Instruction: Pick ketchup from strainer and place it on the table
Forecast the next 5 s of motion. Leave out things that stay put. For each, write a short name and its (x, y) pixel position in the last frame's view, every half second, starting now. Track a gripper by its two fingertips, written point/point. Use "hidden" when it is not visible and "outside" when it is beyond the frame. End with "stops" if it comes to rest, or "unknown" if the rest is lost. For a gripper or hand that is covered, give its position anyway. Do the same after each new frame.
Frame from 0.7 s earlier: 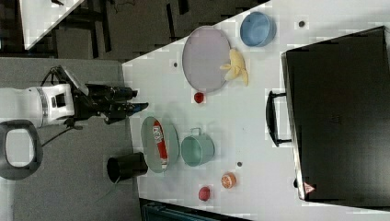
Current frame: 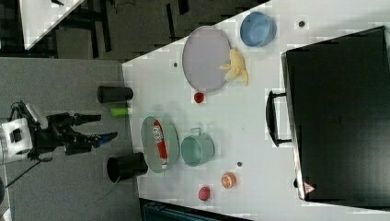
red ketchup bottle: (160, 143) (160, 143) (160, 143) (160, 143) (160, 143) (156, 143) (138, 141) (130, 134) (150, 113) (169, 91) (190, 96)
black robot gripper: (118, 134)/(101, 117) (123, 141)/(110, 131) (128, 147)/(118, 145) (139, 148)/(130, 149) (154, 146)/(146, 147) (163, 145)/(154, 145) (147, 145)/(136, 145) (141, 139)/(128, 140) (160, 121)/(147, 121) (180, 102)/(167, 101) (200, 107)/(188, 106)

